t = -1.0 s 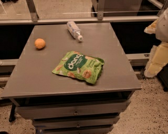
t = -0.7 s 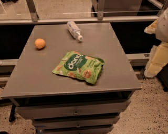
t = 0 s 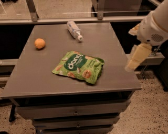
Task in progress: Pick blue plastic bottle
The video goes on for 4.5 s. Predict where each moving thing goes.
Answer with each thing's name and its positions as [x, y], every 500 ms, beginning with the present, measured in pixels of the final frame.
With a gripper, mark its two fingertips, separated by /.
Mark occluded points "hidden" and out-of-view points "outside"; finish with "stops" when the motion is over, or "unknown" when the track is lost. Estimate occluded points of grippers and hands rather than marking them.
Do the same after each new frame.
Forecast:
clear plastic bottle with blue label: [75, 31] [75, 31] [75, 31] [75, 31] [75, 31] [75, 31] [74, 29] [74, 27] [71, 27] [72, 26]
robot gripper: [127, 70]/[129, 32] [103, 59]/[111, 29] [82, 48]/[95, 25] [81, 47]/[95, 25] [77, 43]/[94, 26] [70, 39]/[87, 25] [68, 36]/[83, 25] [68, 36]/[81, 25] [70, 33]/[76, 27] [71, 32]/[77, 26]

